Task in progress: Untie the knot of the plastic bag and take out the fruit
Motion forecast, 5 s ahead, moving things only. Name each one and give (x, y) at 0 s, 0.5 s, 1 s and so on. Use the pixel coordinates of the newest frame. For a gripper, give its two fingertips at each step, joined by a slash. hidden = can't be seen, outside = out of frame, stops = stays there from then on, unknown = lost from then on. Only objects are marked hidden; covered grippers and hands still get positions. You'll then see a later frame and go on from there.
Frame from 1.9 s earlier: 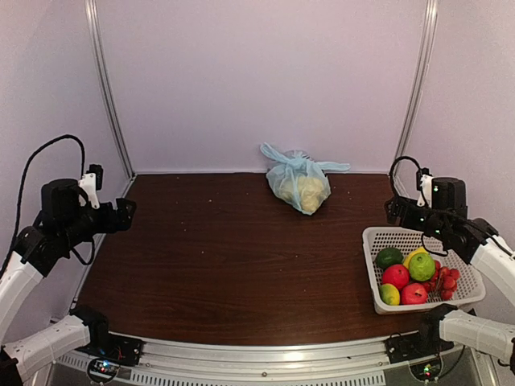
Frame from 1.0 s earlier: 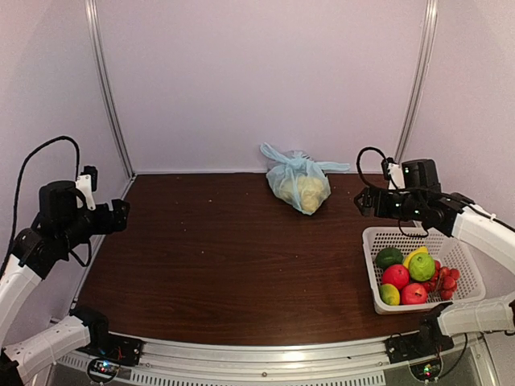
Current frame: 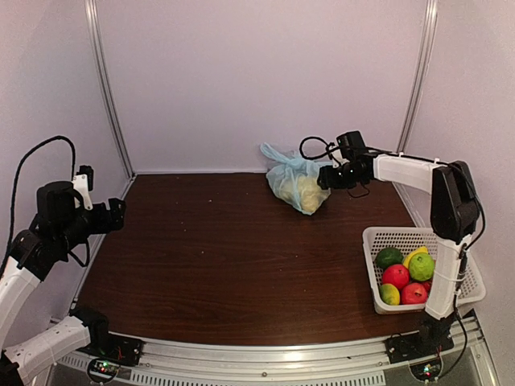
light blue plastic bag of fruit: (299, 182) (299, 182) (298, 182) (298, 186) (294, 200) (286, 221) (273, 247) (259, 274) stops
robot's left gripper: (95, 207)/(125, 204) (95, 207)/(126, 205) (96, 208)/(126, 205) (99, 208)/(129, 206) (105, 208)/(134, 207) (125, 211)/(149, 212) (156, 223)/(178, 226) (178, 234)/(201, 239) (208, 244)/(235, 256) (239, 246)/(269, 260) (249, 259)/(273, 272)
robot's right gripper: (319, 182)/(334, 182) (320, 179)/(330, 178) (321, 180)/(321, 180) (319, 187)/(319, 187) (308, 202)/(308, 202) (283, 233)/(283, 233) (261, 267)/(261, 267) (235, 300)/(239, 297) (267, 234)/(292, 223) (303, 235)/(327, 230) (295, 238)/(320, 233)

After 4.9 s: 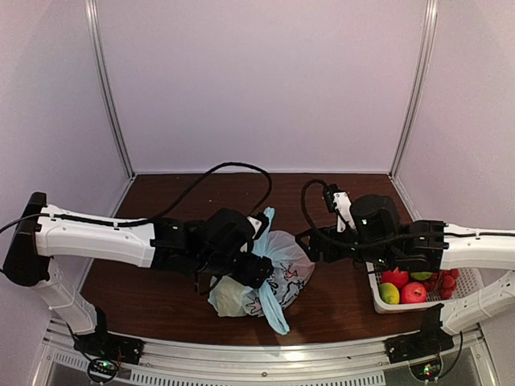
light blue plastic bag of fruit: (262, 276) (262, 276) (262, 275) (262, 275) (263, 281) (264, 288) stops
robot's left gripper: (248, 258)/(272, 271) (248, 263)/(266, 272) (255, 269)/(262, 272) (260, 260)/(260, 260) (261, 262)/(261, 262) (269, 267)/(269, 267) (263, 269)/(263, 269) (263, 270)/(263, 270) (263, 270)/(263, 270) (263, 271)/(263, 271) (247, 252)/(266, 267)
robot's right gripper: (296, 238)/(321, 233) (294, 237)/(319, 233) (292, 238)/(318, 233) (298, 247)/(321, 242) (297, 259)/(320, 255) (296, 276)/(315, 271) (296, 269)/(316, 258) (274, 277)/(294, 262) (271, 280)/(288, 266) (282, 268)/(283, 268) (282, 267)/(282, 267)

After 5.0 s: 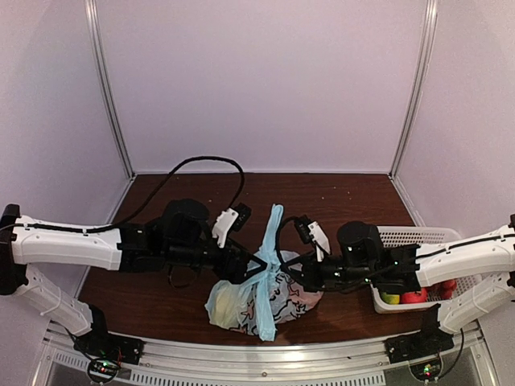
robot's left gripper: (247, 252)/(266, 266) (248, 252)/(260, 261) (255, 261)/(261, 265) (257, 263)/(261, 265) (260, 264)/(260, 264) (255, 255)/(255, 255) (252, 259)/(252, 259) stops
robot's right gripper: (282, 267)/(282, 267) (282, 268)/(282, 268) (282, 267)/(282, 267) (282, 265)/(282, 265) (282, 263)/(282, 263) (289, 254)/(289, 254) (299, 260)/(299, 260) (289, 247)/(303, 241) (278, 251)/(295, 243) (277, 259)/(291, 252) (285, 253)/(285, 253)

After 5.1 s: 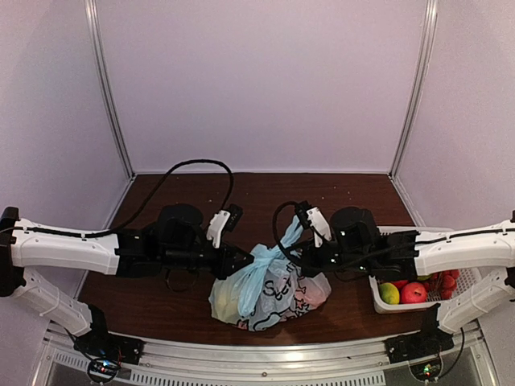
light blue plastic bag of fruit: (270, 286) (274, 275) (275, 274) stops
robot's left gripper: (252, 259)/(252, 259) (250, 242)/(250, 242) (241, 251)/(241, 251) (241, 237)/(254, 244) (258, 238)/(272, 249) (259, 244)/(274, 254) (261, 243)/(271, 249) (259, 241)/(269, 246) (260, 245)/(265, 247) (261, 242)/(261, 242) (247, 237)/(247, 237)
robot's right gripper: (286, 251)/(286, 251) (292, 239)/(292, 239) (301, 246)/(301, 246) (302, 244)/(302, 244) (302, 244)/(302, 244) (302, 244)/(302, 244) (302, 244)/(302, 244) (302, 245)/(302, 245) (302, 245)/(302, 245) (305, 243)/(305, 243) (315, 242)/(315, 242)

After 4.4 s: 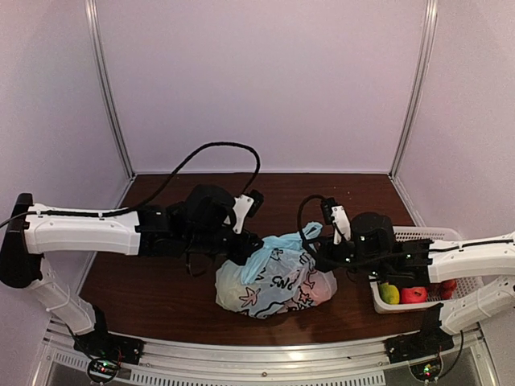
light blue plastic bag of fruit: (277, 276) (279, 276) (280, 275) (282, 275) (282, 277) (282, 276) (283, 270) stops
robot's left gripper: (261, 244)/(261, 244) (249, 234)/(249, 234) (245, 242)/(245, 242) (246, 242)/(246, 242) (247, 243)/(247, 243) (251, 245)/(251, 245) (244, 240)/(244, 240) (243, 234)/(243, 234) (238, 247)/(238, 247) (233, 243)/(233, 243) (230, 246)/(234, 247)
robot's right gripper: (304, 244)/(304, 244) (315, 239)/(315, 239) (316, 247)/(317, 247) (306, 234)/(326, 228) (293, 237)/(308, 232) (292, 239)/(293, 239) (300, 226)/(300, 226) (316, 222)/(316, 222) (321, 233)/(321, 233) (326, 232)/(326, 232) (324, 235)/(329, 235)

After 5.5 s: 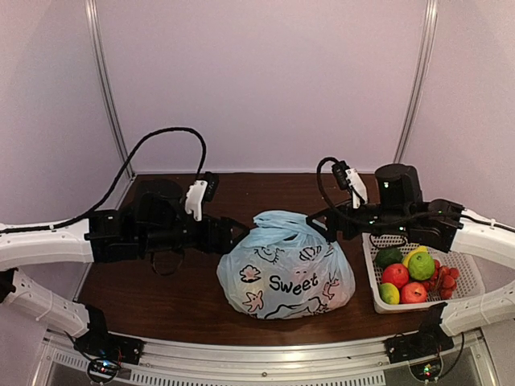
light blue plastic bag of fruit: (286, 269) (286, 269) (289, 262) (293, 267) (295, 264) (292, 259) (285, 229) (270, 224) (268, 241) (269, 246) (271, 245)
robot's left gripper: (223, 224)/(248, 230) (228, 225)/(255, 231) (232, 224)/(259, 233) (283, 204)/(310, 222) (299, 220)/(313, 232) (283, 211)/(285, 212) (249, 170)/(249, 170) (224, 157)/(224, 157) (204, 192)/(208, 194) (203, 210)/(221, 223) (205, 224)/(224, 235)
robot's right gripper: (307, 220)/(329, 211) (282, 225)/(298, 214) (299, 197)/(301, 196) (323, 213)/(325, 212) (328, 206)/(331, 206) (335, 201)/(337, 201) (318, 160)/(318, 160) (322, 164)/(322, 164) (318, 211)/(318, 211) (315, 216)/(318, 215) (323, 211)/(331, 211)

